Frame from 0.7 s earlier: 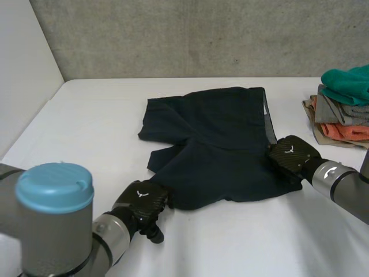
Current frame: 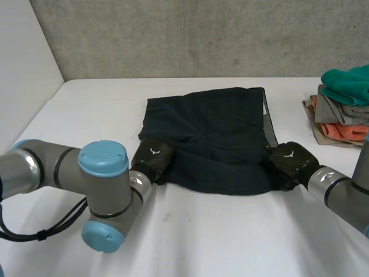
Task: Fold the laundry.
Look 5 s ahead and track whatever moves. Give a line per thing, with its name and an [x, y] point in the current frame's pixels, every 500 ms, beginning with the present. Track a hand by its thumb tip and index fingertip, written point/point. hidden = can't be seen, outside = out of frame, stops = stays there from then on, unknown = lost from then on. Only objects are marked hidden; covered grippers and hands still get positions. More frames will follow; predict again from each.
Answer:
dark shorts: [213, 142] [212, 138] [210, 134] [212, 141] [215, 147] [217, 150] [219, 150] [220, 152] [220, 151] [219, 151] [238, 155]
left robot hand: [161, 181]/[172, 155] [160, 166]/[170, 140] [160, 150]/[168, 126] [165, 136]/[172, 115] [169, 122]/[176, 104] [165, 117]/[176, 85] [158, 127]/[174, 73] [158, 153]/[174, 95] [157, 154]/[173, 94] [156, 158]/[173, 96] [157, 153]/[172, 93]
right robot hand: [278, 183]/[265, 160] [277, 174]/[265, 151] [277, 165]/[266, 142] [271, 149]/[263, 130] [266, 132]/[260, 117] [278, 136]/[268, 113] [293, 156]/[279, 122] [301, 173]/[290, 146] [310, 177]/[297, 144] [282, 178]/[274, 153] [305, 155]/[297, 133]

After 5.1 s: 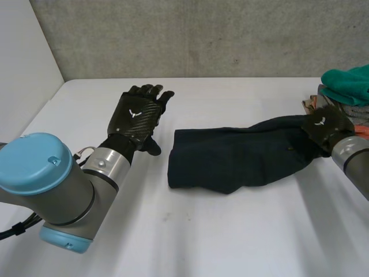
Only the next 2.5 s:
left robot hand: [157, 152]/[172, 93] [150, 135]/[161, 75] [146, 125]/[154, 64] [150, 138]/[160, 80] [144, 138]/[153, 79] [138, 138]/[146, 79]
right robot hand: [311, 150]/[303, 128] [292, 138]/[279, 112] [285, 139]/[268, 111] [310, 181]/[295, 153] [261, 169]/[245, 142] [213, 158]/[196, 131]

